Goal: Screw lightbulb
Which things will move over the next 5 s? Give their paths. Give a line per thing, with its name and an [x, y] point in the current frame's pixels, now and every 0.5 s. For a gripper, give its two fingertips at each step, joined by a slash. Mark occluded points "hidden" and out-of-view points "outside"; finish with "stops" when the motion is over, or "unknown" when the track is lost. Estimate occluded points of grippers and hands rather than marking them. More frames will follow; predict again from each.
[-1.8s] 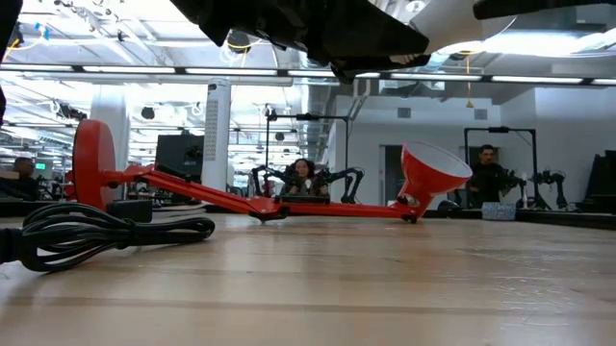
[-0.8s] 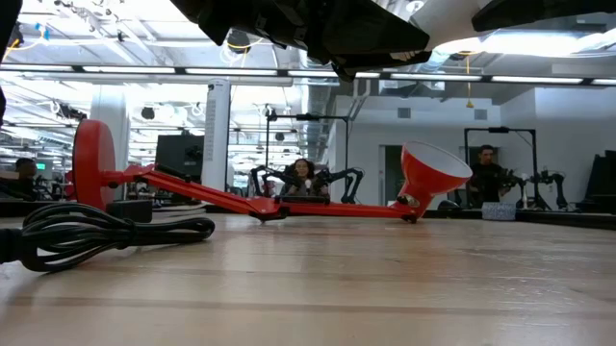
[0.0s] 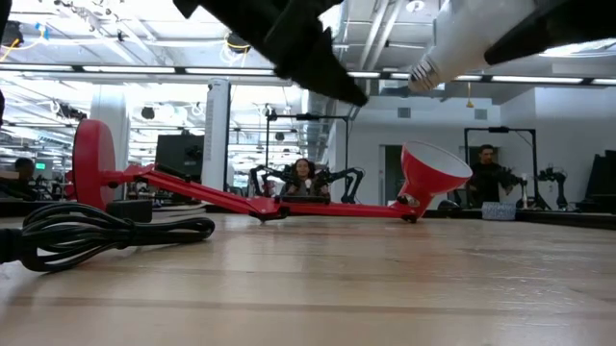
white lightbulb: [476, 34] [454, 77] [449, 119] [444, 141] [445, 140] [446, 138] [450, 133] [457, 122] [463, 109] [466, 89] [468, 69]
left gripper: [366, 101]/[360, 102] [319, 188]/[298, 188] [314, 208]/[293, 205] [307, 217]/[288, 212] [316, 210]/[297, 206] [325, 202]/[307, 200] [335, 201]/[318, 199] [348, 210]/[329, 206] [355, 217]/[337, 212] [341, 218]/[329, 212] [326, 220]/[320, 213]
right gripper: [486, 58]/[472, 56] [449, 96]/[449, 90] [449, 134]/[448, 125] [441, 152]/[447, 144] [442, 150]/[446, 142] [443, 148]/[446, 140] [446, 142]/[448, 134] [452, 132]/[452, 124] [458, 119]/[457, 112] [460, 96]/[458, 93] [462, 74]/[459, 73]

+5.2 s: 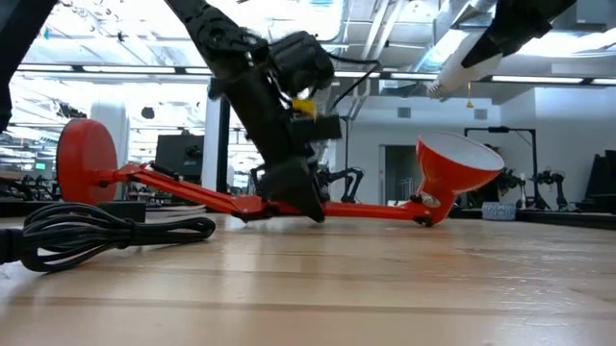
white lightbulb: [469, 61] [467, 79] [461, 106] [460, 122] [459, 139] [458, 152] [456, 156] [455, 159] stops
left gripper: [321, 221]/[317, 213] [340, 192]/[326, 192] [348, 181]/[337, 183] [352, 192]/[340, 192] [355, 204]/[344, 201] [357, 214]/[346, 209] [356, 215]/[346, 210] [355, 216]/[346, 211] [355, 217]/[347, 211] [358, 216]/[348, 211] [345, 219]/[337, 212]
right gripper: [463, 64]/[460, 65] [463, 86]/[460, 82] [455, 115]/[460, 110] [454, 132]/[461, 125] [453, 148]/[461, 141] [452, 162]/[462, 154] [450, 163]/[464, 155] [447, 164]/[465, 156] [445, 165]/[466, 157] stops

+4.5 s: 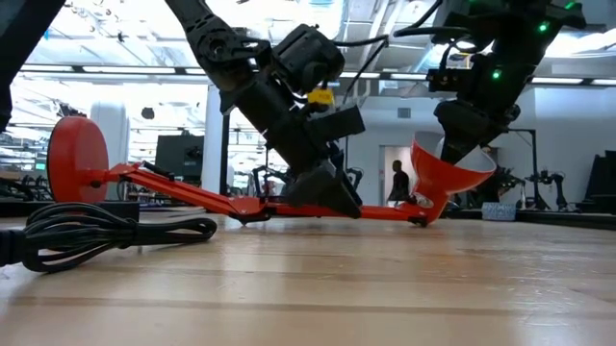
left gripper: [358, 216]/[348, 211] [345, 219]/[337, 212] [331, 222]/[326, 213] [321, 224]/[317, 214] stops
right gripper: [445, 164]/[467, 157] [442, 164]/[468, 156] [440, 163]/[470, 155] [437, 162]/[471, 155] [430, 160]/[471, 158] [428, 155]/[469, 156] [433, 146]/[466, 146] [437, 136]/[463, 136] [440, 134]/[462, 132] [442, 142]/[465, 138] [438, 157]/[473, 147]

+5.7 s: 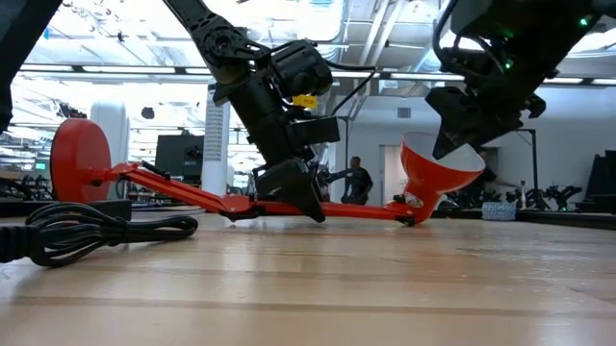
white lightbulb: [450, 164] [450, 144] [450, 114] [451, 85] [437, 68] [418, 57] [406, 54] [405, 58] [408, 56] [412, 54] [415, 50]
left gripper: [321, 221]/[317, 213] [325, 208]/[318, 205] [361, 157]/[350, 155] [403, 86]/[389, 90] [406, 84]/[396, 87] [402, 93]/[395, 93] [400, 96]/[392, 96] [394, 104]/[387, 104] [397, 105]/[390, 105] [400, 107]/[393, 106] [403, 104]/[397, 101]
right gripper: [436, 158]/[472, 149] [436, 134]/[464, 123] [438, 101]/[465, 91] [443, 67]/[470, 63] [432, 46]/[461, 48] [415, 31]/[447, 39] [402, 27]/[437, 40] [405, 32]/[436, 43] [428, 35]/[442, 38] [451, 37]/[449, 34] [428, 51]/[431, 38]

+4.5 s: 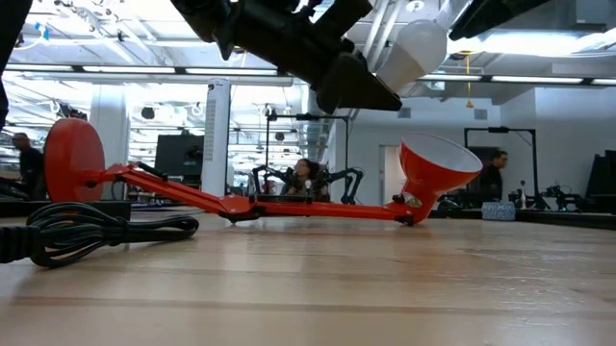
white lightbulb: [412, 54] [415, 50] [413, 50] [424, 63] [456, 89] [463, 110] [455, 128] [458, 128] [471, 114] [456, 141] [452, 148]
left gripper: [400, 107]/[393, 106] [403, 104]/[397, 101] [403, 105]/[398, 100] [390, 122]/[380, 121] [358, 158]/[339, 168] [339, 182]/[321, 190] [329, 196]/[318, 197] [317, 210]/[311, 204] [306, 222]/[303, 211] [307, 220]/[304, 211] [305, 217]/[303, 211]
right gripper: [451, 37]/[449, 34] [428, 51]/[431, 38] [415, 57]/[422, 42] [423, 69]/[430, 55] [454, 96]/[457, 84] [461, 118]/[464, 106] [453, 138]/[457, 125] [457, 137]/[459, 125] [471, 117]/[469, 108] [453, 145]/[456, 133] [449, 154]/[454, 140]

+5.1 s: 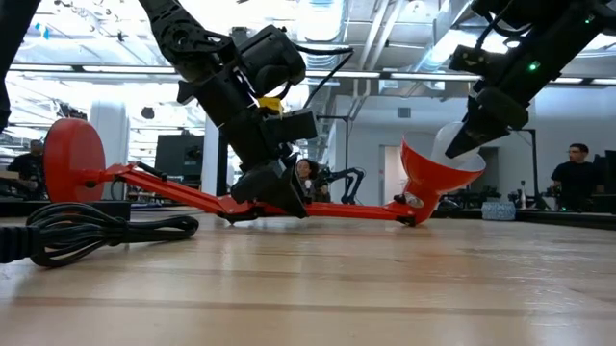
white lightbulb: [451, 150] [449, 147] [449, 148] [451, 150] [448, 158] [445, 158] stops
right gripper: [448, 157]/[453, 142] [444, 153]/[452, 140] [444, 153]/[452, 140] [445, 156]/[454, 143] [440, 165]/[456, 150] [433, 160]/[460, 152] [427, 159]/[467, 156] [424, 157]/[470, 163] [425, 146]/[468, 150] [438, 123]/[453, 142] [432, 136]/[461, 166]

